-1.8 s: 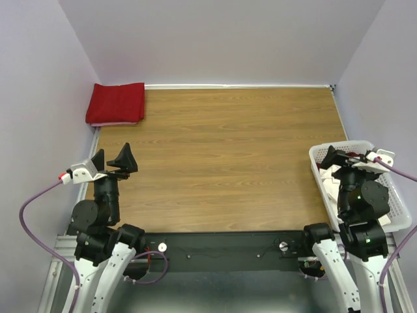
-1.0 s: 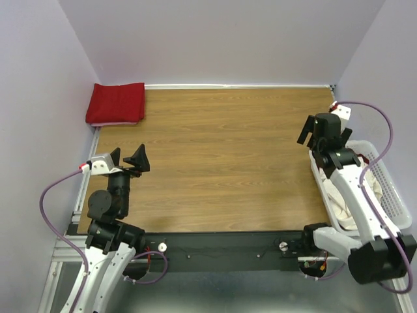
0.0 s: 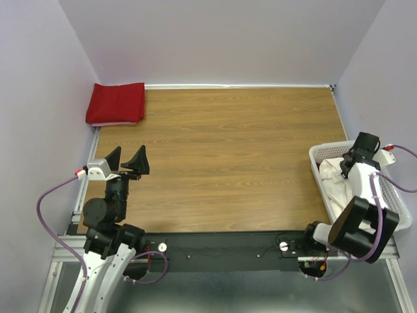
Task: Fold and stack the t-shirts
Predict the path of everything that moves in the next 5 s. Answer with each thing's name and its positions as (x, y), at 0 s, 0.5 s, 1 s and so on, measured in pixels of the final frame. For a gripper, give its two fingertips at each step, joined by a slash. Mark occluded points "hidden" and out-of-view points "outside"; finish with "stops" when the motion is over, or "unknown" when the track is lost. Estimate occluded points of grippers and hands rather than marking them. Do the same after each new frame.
white t-shirt: (351, 193) (349, 160) (287, 111) (240, 141) (203, 164) (203, 164) (207, 163) (215, 169) (217, 171) (224, 166) (228, 160)
robot's left gripper: (121, 146)/(143, 145) (125, 145)/(147, 144) (126, 145)/(147, 144) (126, 145)/(147, 144) (136, 144)/(156, 144) (138, 144)/(158, 144) (139, 144)/(159, 144) (143, 145)/(164, 145) (156, 149)/(175, 150) (157, 164)/(173, 159) (160, 165)/(176, 160)
robot's right gripper: (349, 172)/(349, 172) (357, 110)/(357, 110) (250, 75)/(250, 75) (200, 155)/(216, 149) (232, 145)/(245, 146) (225, 143)/(226, 143) (255, 158)/(255, 158) (264, 201)/(273, 204) (248, 165)/(259, 165) (220, 155)/(229, 155) (240, 135)/(248, 137)

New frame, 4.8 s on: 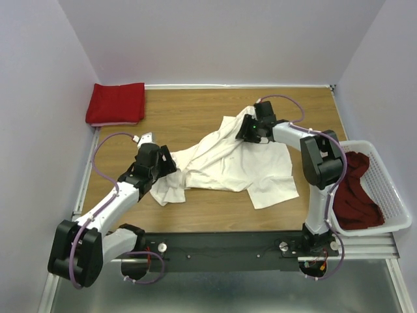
white t-shirt: (229, 162) (226, 157) (222, 153) (220, 149) (221, 148) stops
robot's left gripper: (159, 168)/(175, 163) (164, 166)/(179, 161) (149, 124)/(149, 124) (139, 113)/(152, 110) (146, 158)/(153, 156) (144, 162)/(149, 160) (137, 149)/(147, 146) (131, 167)/(148, 160) (134, 167)/(146, 163) (137, 168)/(147, 164) (143, 165)/(143, 164)
robot's right gripper: (236, 138)/(244, 141) (239, 134)/(246, 137) (241, 134)/(249, 137) (245, 147)/(254, 148) (244, 160)/(253, 160) (252, 152)/(261, 154) (251, 144)/(261, 145) (261, 156)/(275, 158) (267, 161)/(282, 162) (270, 161)/(284, 162) (271, 160)/(286, 162)

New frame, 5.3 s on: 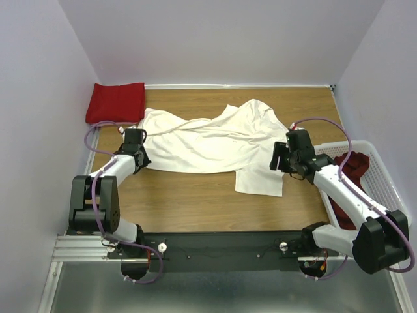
white t-shirt: (222, 146) (221, 145) (221, 145) (221, 145) (221, 145) (221, 145) (221, 145) (220, 127) (207, 91) (210, 131) (216, 188)
robot's left gripper: (142, 163)/(142, 163) (138, 156)/(138, 156) (138, 154)/(138, 154) (138, 154)/(138, 154) (138, 154)/(138, 154) (138, 154)/(138, 154) (138, 154)/(138, 154) (134, 112)/(134, 112) (92, 55)/(92, 55) (53, 71)/(53, 71) (132, 103)/(132, 103)
robot's right gripper: (272, 165)/(287, 167) (274, 181)/(287, 184) (274, 189)/(285, 192) (276, 189)/(283, 191) (275, 188)/(283, 190) (273, 187)/(280, 189) (275, 187)/(275, 187) (277, 131)/(277, 131) (329, 58)/(329, 58) (416, 55)/(416, 55) (296, 96)/(296, 96)

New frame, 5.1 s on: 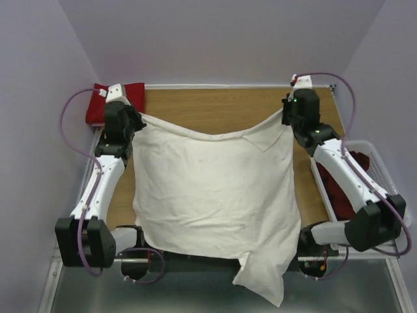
white t-shirt: (217, 196) (218, 180) (218, 179) (218, 180) (217, 184) (216, 186) stops
robot's left gripper: (139, 114)/(139, 114) (153, 121)/(153, 121) (153, 113)/(153, 113) (150, 117)/(150, 117) (147, 118)/(147, 118) (143, 118)/(143, 118) (143, 125)/(143, 125) (143, 132)/(143, 132) (142, 141)/(142, 141) (141, 146)/(141, 146) (140, 147)/(140, 147)
robot's right gripper: (288, 109)/(288, 109) (287, 121)/(287, 121) (285, 119)/(285, 119) (289, 126)/(289, 126) (287, 148)/(287, 148) (285, 156)/(285, 156) (282, 160)/(282, 160) (281, 178)/(281, 178) stops

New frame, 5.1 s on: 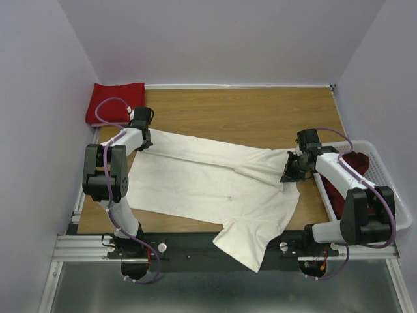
robot's left gripper: (140, 148)/(140, 148) (135, 147)/(141, 146) (138, 126)/(144, 125) (148, 138)/(152, 137) (135, 139)/(139, 138) stops
robot's right gripper: (282, 180)/(282, 180) (281, 180)/(283, 181) (283, 165)/(291, 168) (282, 155)/(289, 159) (278, 143)/(285, 146) (283, 147)/(289, 151) (283, 149)/(288, 152) (284, 151)/(286, 152) (282, 147)/(285, 150) (283, 150)/(283, 150) (290, 155)/(290, 155)

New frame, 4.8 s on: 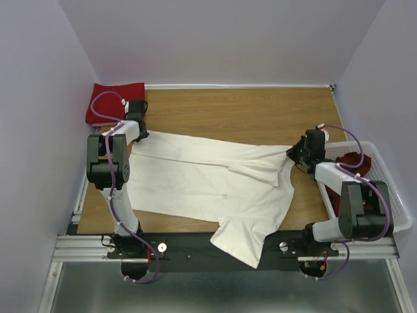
robot's left gripper: (135, 139)/(139, 138) (135, 139)/(139, 138) (135, 139)/(142, 137) (137, 132)/(146, 129) (138, 138)/(154, 134) (137, 148)/(153, 145) (138, 147)/(155, 144) (139, 148)/(156, 145) stops
robot's right gripper: (289, 151)/(289, 151) (290, 160)/(290, 160) (288, 158)/(290, 159) (291, 147)/(297, 150) (263, 157)/(270, 157) (253, 175)/(260, 174) (254, 175)/(261, 174) (256, 175)/(256, 175) (251, 156)/(251, 156) (249, 147)/(249, 147) (244, 142)/(252, 139)

